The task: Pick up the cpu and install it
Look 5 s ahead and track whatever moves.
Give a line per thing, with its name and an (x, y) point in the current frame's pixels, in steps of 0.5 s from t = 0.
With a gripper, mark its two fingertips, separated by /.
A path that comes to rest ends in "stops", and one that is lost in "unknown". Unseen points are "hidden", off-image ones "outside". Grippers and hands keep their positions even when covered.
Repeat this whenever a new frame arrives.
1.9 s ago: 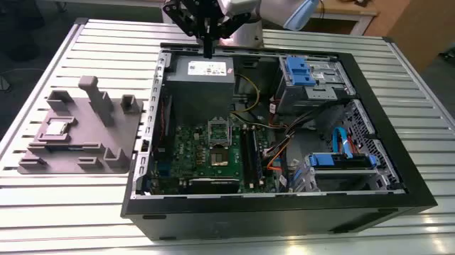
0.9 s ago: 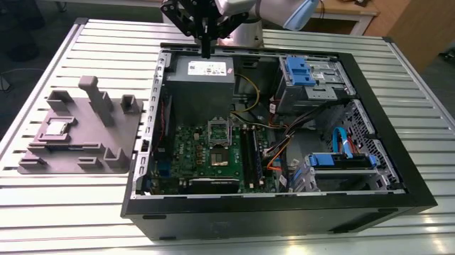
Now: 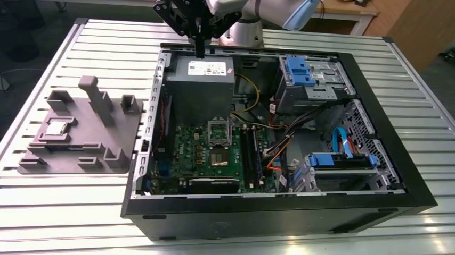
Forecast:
gripper: (203, 58)/(202, 58) (201, 57)/(201, 57) (200, 57)/(200, 57) (199, 57)/(199, 57) (199, 57)/(199, 57) (198, 57)/(198, 57) (197, 57)/(197, 57) (195, 57)/(195, 57) (194, 57)/(194, 57) stops

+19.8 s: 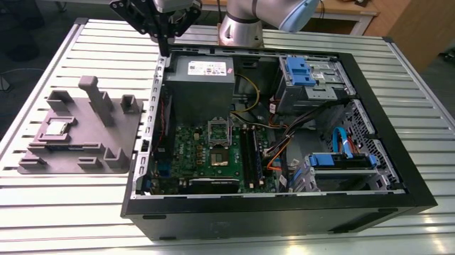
gripper: (168, 57)/(167, 57) (167, 57)/(167, 57) (166, 57)/(166, 57) (165, 57)/(165, 57) (164, 57)/(164, 57) (163, 57)/(163, 57) (162, 57)/(162, 57) (161, 57)/(161, 57) (160, 57)/(160, 57) stops

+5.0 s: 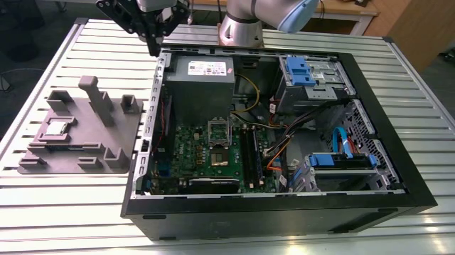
gripper: (157, 57)/(157, 57) (156, 57)/(156, 57) (155, 57)/(154, 57) (154, 57)/(153, 57) (150, 57)/(150, 57) (148, 57)/(148, 57) (146, 57)/(146, 57) (145, 57)/(144, 57) (143, 57)/(143, 57) stops

